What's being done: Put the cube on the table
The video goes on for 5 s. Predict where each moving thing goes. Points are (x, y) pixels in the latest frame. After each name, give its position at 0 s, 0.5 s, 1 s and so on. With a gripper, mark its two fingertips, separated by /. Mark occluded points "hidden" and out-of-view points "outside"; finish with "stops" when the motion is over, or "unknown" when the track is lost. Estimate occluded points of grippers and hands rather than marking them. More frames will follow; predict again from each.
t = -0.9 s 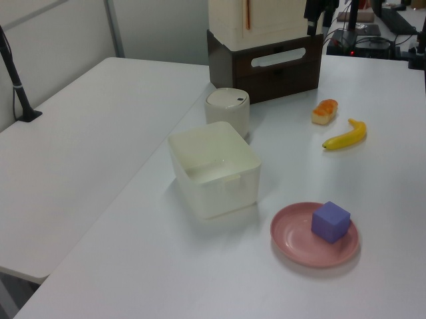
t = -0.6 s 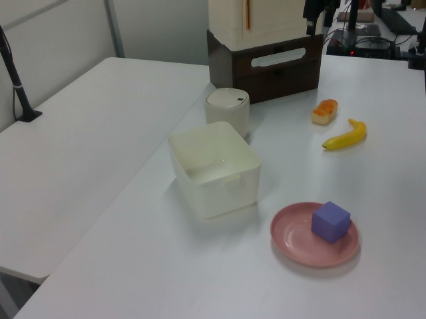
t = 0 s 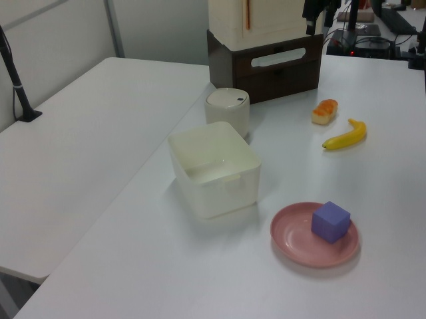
gripper: (328, 26)/(311, 34) (327, 27)/(312, 35) (328, 28)/(312, 36) (324, 39)/(312, 50) (323, 80)/(321, 99) (326, 115)/(334, 138) (341, 145)/(355, 172) (342, 186)/(355, 218) (330, 197)/(339, 230) (331, 206)/(338, 230) (329, 207)/(334, 227)

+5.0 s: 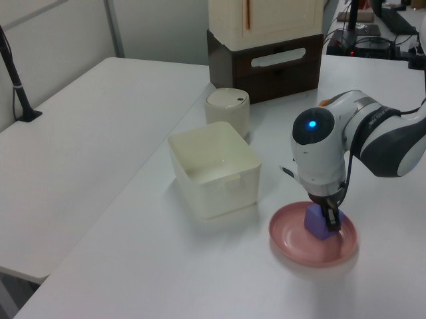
purple cube: (324, 219) (318, 215) (311, 194) (300, 155) (298, 137) (305, 151) (310, 163) stops
gripper: (329, 207)/(334, 227) (324, 203)/(328, 224) (319, 186)/(320, 205) (307, 145)/(303, 162) (309, 125)/(302, 139) (310, 119)/(301, 141) (310, 117)/(300, 140) (306, 64)/(289, 79) (331, 24)/(315, 37) (347, 11)/(333, 21) (334, 18)/(317, 28)

